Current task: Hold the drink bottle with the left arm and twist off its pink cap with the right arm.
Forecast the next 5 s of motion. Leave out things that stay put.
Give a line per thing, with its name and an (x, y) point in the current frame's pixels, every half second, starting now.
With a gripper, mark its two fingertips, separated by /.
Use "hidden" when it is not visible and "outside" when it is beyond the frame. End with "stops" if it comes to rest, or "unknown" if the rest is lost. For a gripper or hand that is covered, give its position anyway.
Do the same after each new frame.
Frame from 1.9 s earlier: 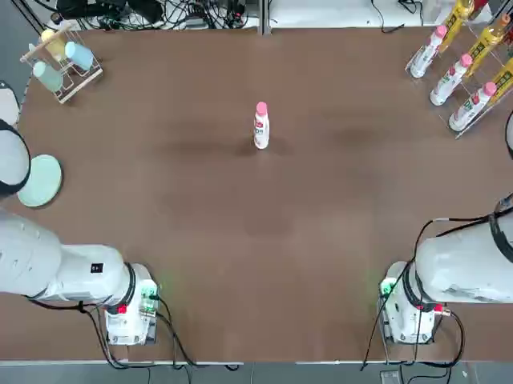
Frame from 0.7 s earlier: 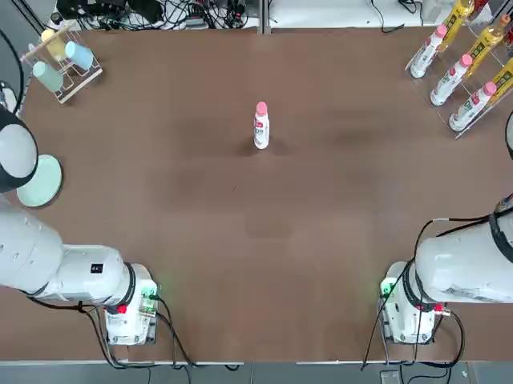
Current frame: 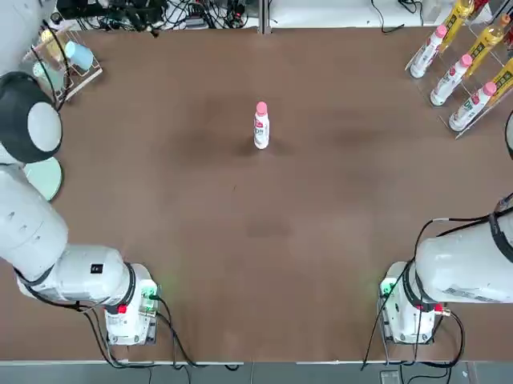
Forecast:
left gripper: (156, 36)/(163, 14) (193, 42)/(200, 18) (203, 40)/(208, 17) (220, 42)/(224, 18) (237, 58)/(242, 30) (233, 66)/(238, 38) (234, 87)/(240, 62) (236, 112)/(244, 89) (237, 126)/(245, 104) (241, 128)/(248, 106) (248, 134)/(255, 111)

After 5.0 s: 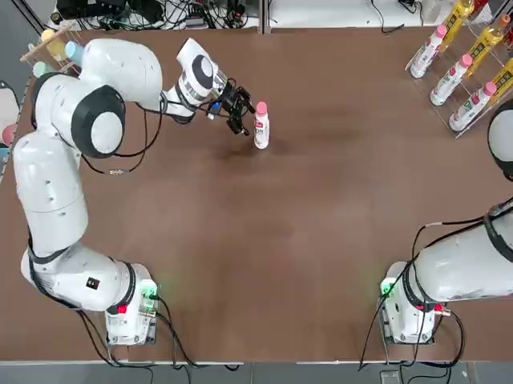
left gripper: (248, 134)/(255, 111) (252, 133)/(258, 110) (252, 134)/(258, 110) (252, 139)/(259, 116) (248, 145)/(256, 122) (252, 146)/(261, 123) (253, 149)/(263, 128) stops
right gripper: outside outside (370, 22)/(396, 10) (338, 45)/(362, 31) (310, 60)/(335, 48) (283, 74)/(309, 69) (269, 82)/(294, 80) (259, 100)/(282, 98) (255, 106)/(278, 105) (253, 108)/(276, 107) (252, 110)/(274, 109)

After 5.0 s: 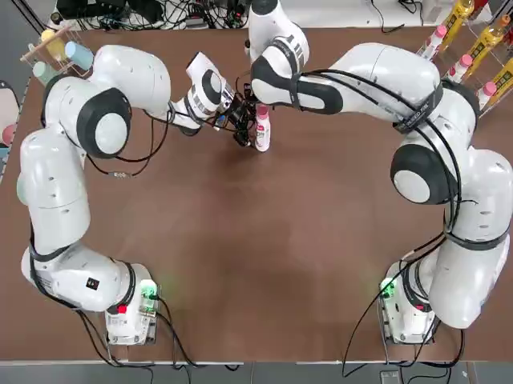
right gripper: (252, 110)/(274, 109) (252, 111)/(272, 110) (255, 112)/(269, 110) (256, 111)/(269, 109) (256, 112)/(268, 109) (256, 113)/(267, 108) (256, 114)/(266, 108) stops

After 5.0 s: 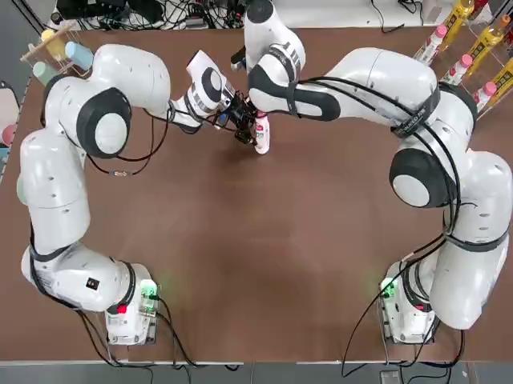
right gripper: (259, 116)/(263, 106) (259, 118)/(263, 105) (258, 119)/(264, 100) (255, 111)/(270, 97) (252, 106)/(274, 104) (251, 106)/(272, 110) (251, 108)/(272, 113) (251, 110)/(272, 114) (252, 110)/(271, 115) (255, 109)/(269, 113) (256, 107)/(268, 112)

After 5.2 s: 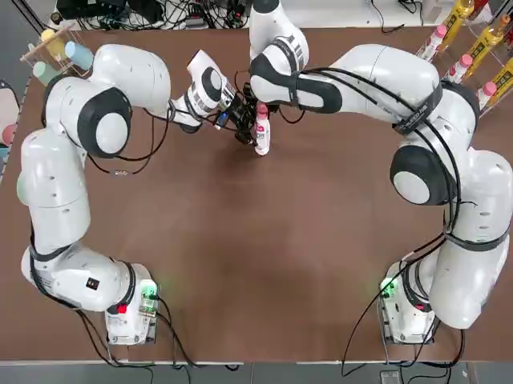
right gripper: (256, 107)/(268, 112) (256, 107)/(268, 111) (256, 107)/(268, 111) (256, 108)/(268, 109) (256, 110)/(267, 109) (256, 112)/(266, 108) (256, 115)/(265, 109) (256, 117)/(263, 108) (258, 117)/(263, 108) (258, 115)/(263, 106) (257, 113)/(262, 103)

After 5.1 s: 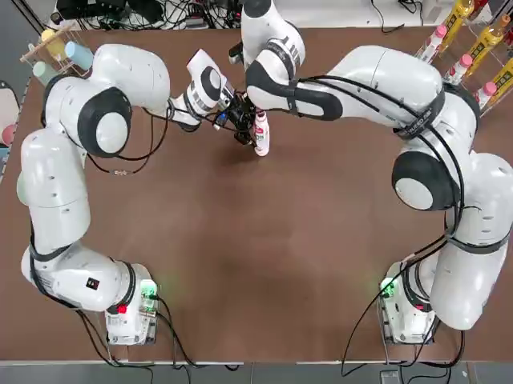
pink bottle cap: (260, 107) (273, 91) (311, 89) (321, 110) (318, 119) (322, 129) (324, 133) stops
left gripper: (256, 146)/(265, 130) (256, 146)/(265, 130) (255, 148)/(265, 131) (250, 152)/(263, 130) (245, 153)/(259, 131) (240, 149)/(252, 128) (230, 142)/(243, 122) (215, 134)/(230, 115) (192, 121)/(210, 106) (163, 105)/(184, 96) (147, 96)/(169, 90)
right gripper: (257, 112)/(262, 102) (269, 95)/(277, 86) (306, 92)/(316, 85) (317, 114)/(326, 106) (313, 122)/(323, 115) (311, 124)/(327, 113) (317, 99)/(338, 87) (351, 52)/(377, 41) outside outside outside

